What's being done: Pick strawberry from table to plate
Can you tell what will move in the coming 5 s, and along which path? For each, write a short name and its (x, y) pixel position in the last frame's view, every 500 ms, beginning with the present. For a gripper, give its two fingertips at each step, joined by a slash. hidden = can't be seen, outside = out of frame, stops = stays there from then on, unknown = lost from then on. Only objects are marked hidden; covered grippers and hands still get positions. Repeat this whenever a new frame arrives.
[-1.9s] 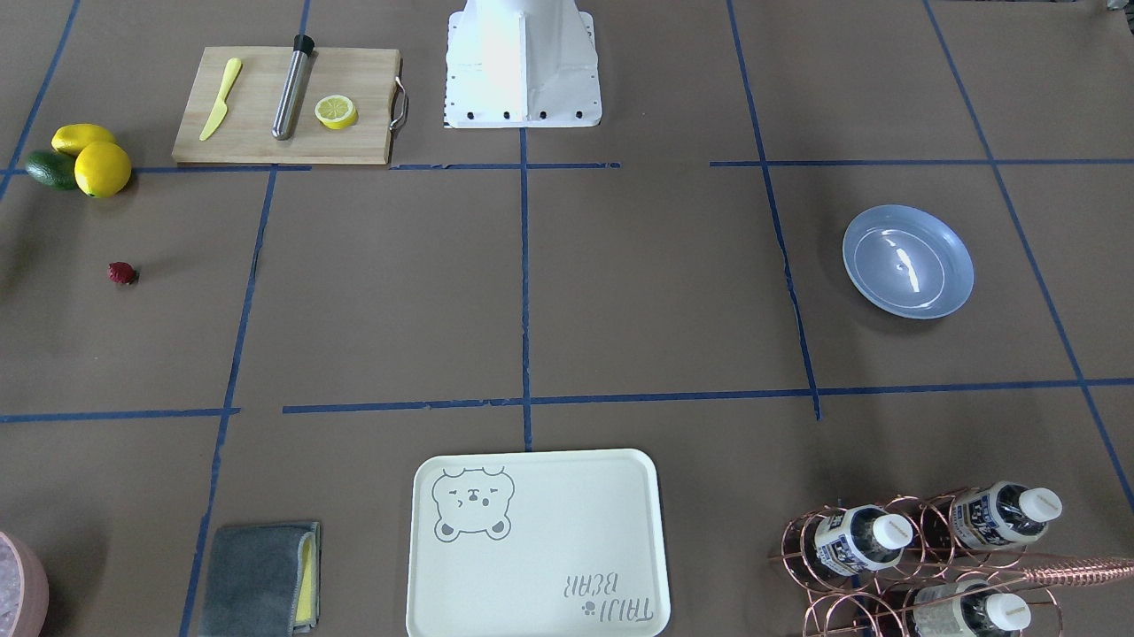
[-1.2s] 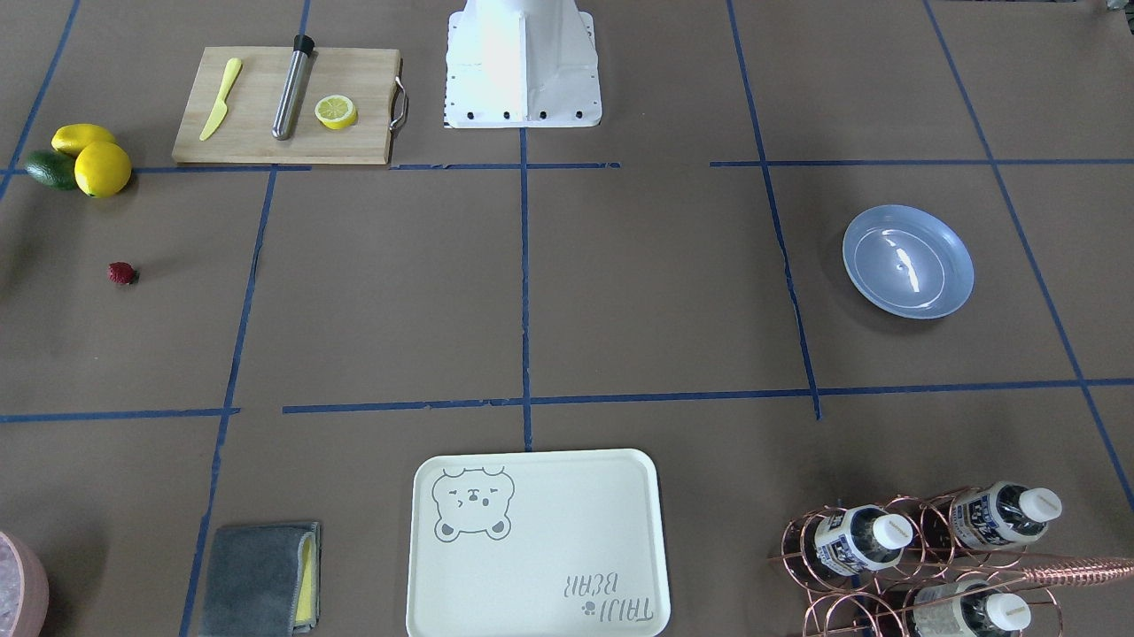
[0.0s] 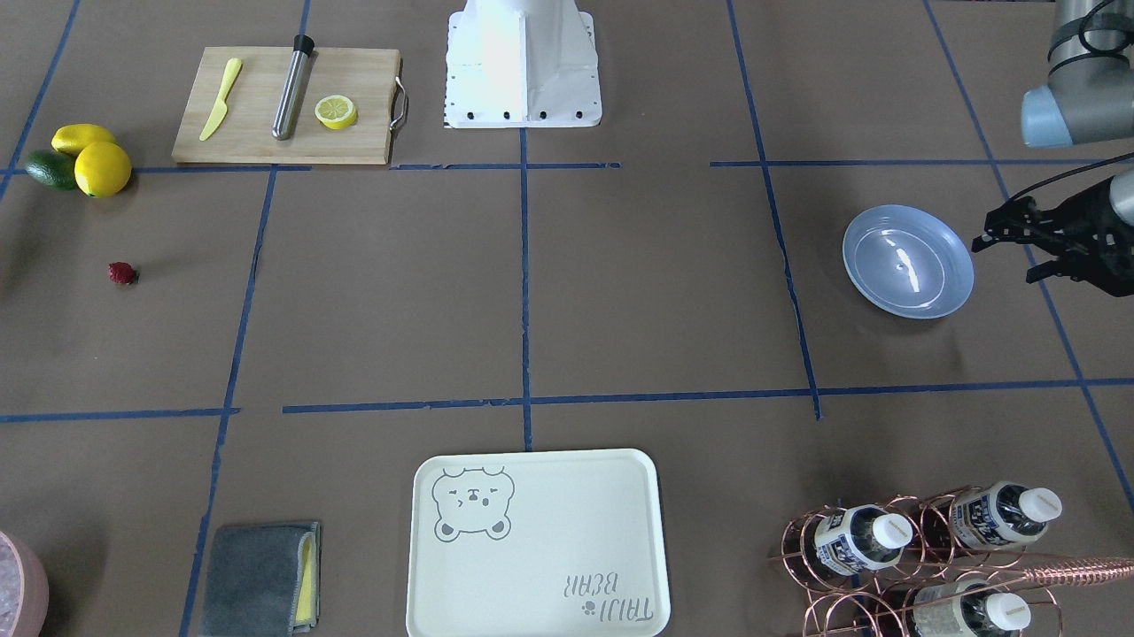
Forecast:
blue plate: (907, 262) (907, 262) (907, 262) (892, 257) (869, 248) (758, 252) (639, 256) (520, 260) (520, 268) (522, 276) (523, 281)
robot's left gripper: (1028, 277)/(977, 248) (1005, 298)/(952, 273) (988, 297)/(941, 275) (970, 293)/(940, 278) (931, 270)/(926, 267) (859, 255)/(856, 253) (700, 252)/(697, 251) (583, 256)/(580, 255) (583, 272)/(580, 271) (590, 273)/(580, 271) (637, 273)/(600, 262)

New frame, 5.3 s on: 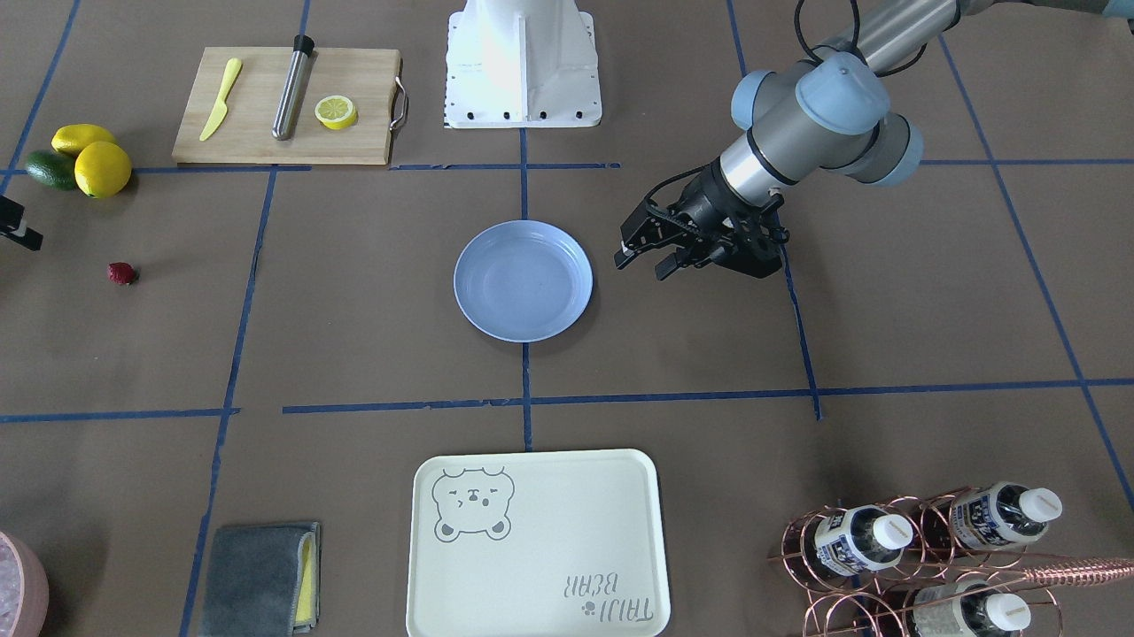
red strawberry: (122, 274) (122, 274) (122, 274) (122, 274) (122, 274) (157, 274) (263, 273) (370, 273) (460, 276) (527, 278) (525, 280)
robot's left gripper: (655, 275)/(617, 264) (666, 281)/(628, 270) (667, 282)/(630, 272) (668, 282)/(630, 272) (668, 282)/(630, 272) (668, 282)/(629, 271) (669, 282)/(630, 271) (692, 282)/(653, 271) (769, 303)/(729, 290) (802, 313)/(759, 299) (805, 313)/(762, 299)
robot's right gripper: (35, 244)/outside (107, 272)/(45, 278) (137, 276)/(77, 279) (139, 278)/(83, 280) (136, 280)/(97, 281) (138, 278)/(117, 279) (210, 285)/(191, 285) (378, 283)/(359, 282) (509, 279)/(489, 276) (539, 294)/(520, 290) (536, 294)/(517, 289)

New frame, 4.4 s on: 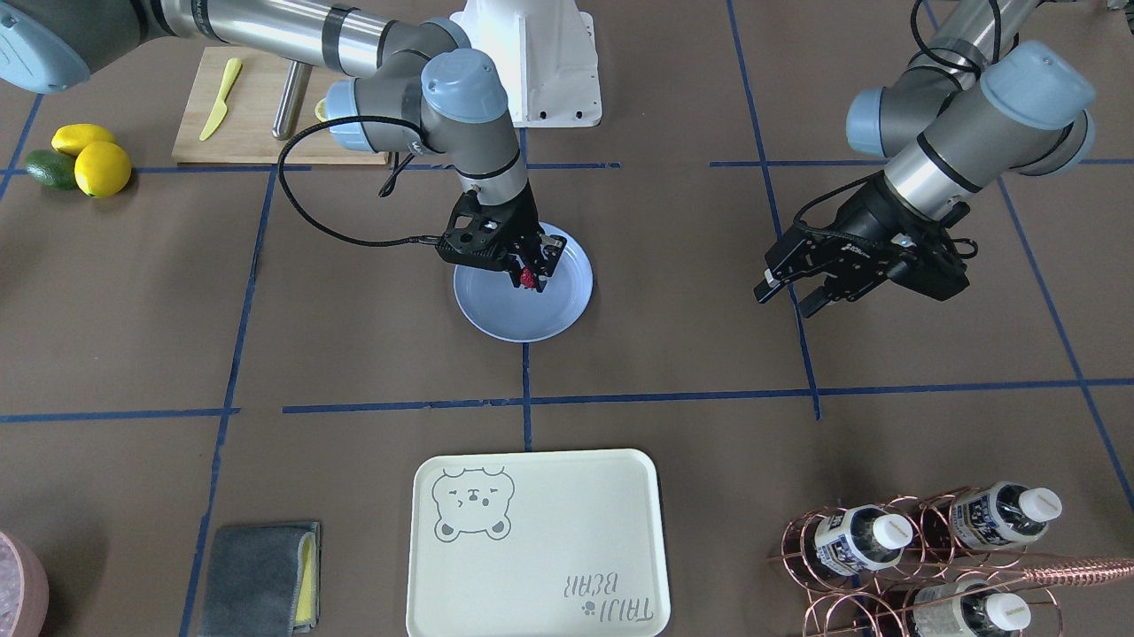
robot's left gripper: (798, 312)/(756, 298) (805, 313)/(761, 299) (806, 314)/(762, 300) (806, 315)/(762, 301) (808, 315)/(763, 301) (809, 315)/(762, 300) (833, 322)/(784, 304) (973, 348)/(908, 326) outside/(1062, 328) outside/(1097, 279) outside/(1120, 268)
robot's right gripper: (540, 291)/(520, 287) (536, 295)/(517, 290) (535, 293)/(515, 289) (531, 295)/(512, 290) (531, 297)/(510, 291) (541, 290)/(484, 275) (420, 264)/(357, 252) (237, 279)/(165, 273) (16, 268)/outside outside outside

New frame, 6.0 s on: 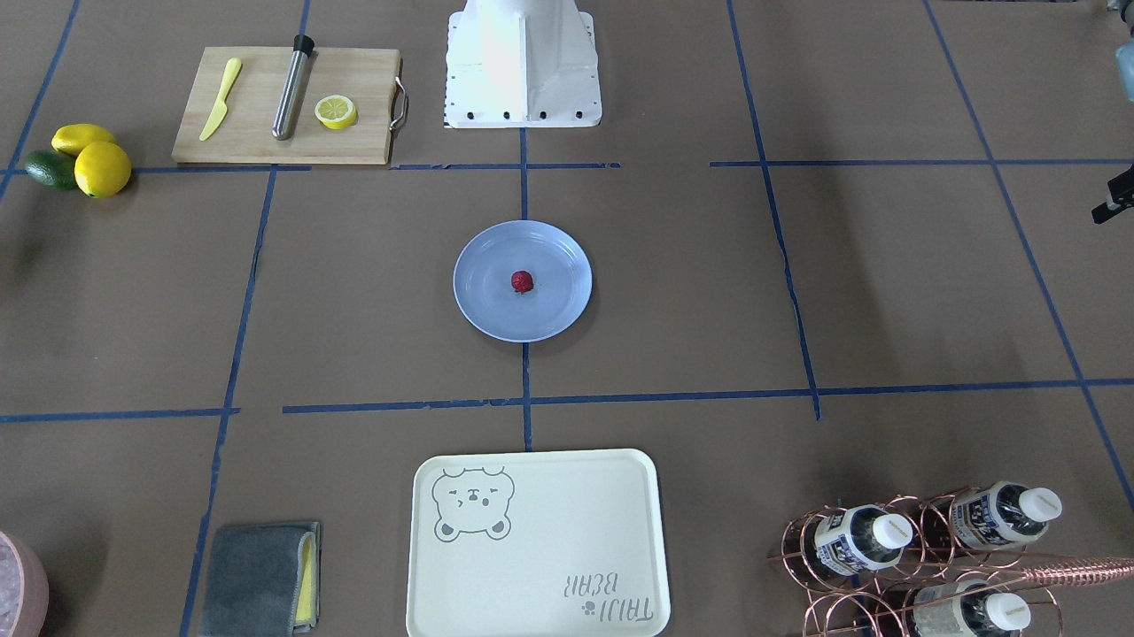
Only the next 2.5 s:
robot's left gripper: outside/(1096, 218) outside/(1098, 225) outside/(1112, 241) outside outside outside

